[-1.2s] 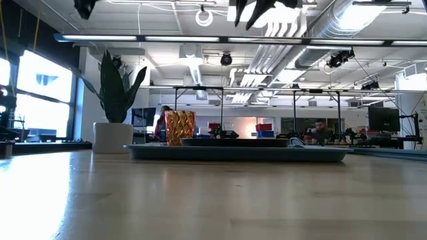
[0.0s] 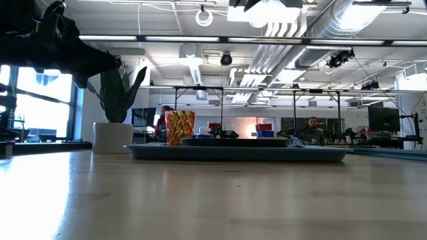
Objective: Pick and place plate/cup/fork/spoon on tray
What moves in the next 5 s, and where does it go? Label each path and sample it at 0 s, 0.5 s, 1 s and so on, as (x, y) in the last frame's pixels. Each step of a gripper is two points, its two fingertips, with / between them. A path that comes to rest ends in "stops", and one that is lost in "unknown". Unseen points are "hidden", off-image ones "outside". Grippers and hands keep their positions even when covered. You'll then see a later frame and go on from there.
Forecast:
robot's right gripper: (234, 7)/(242, 11) outside outside/(329, 1) (339, 16)/(338, 24) (343, 34)/(340, 43) (341, 53)/(337, 62) (339, 57)/(335, 66) stops

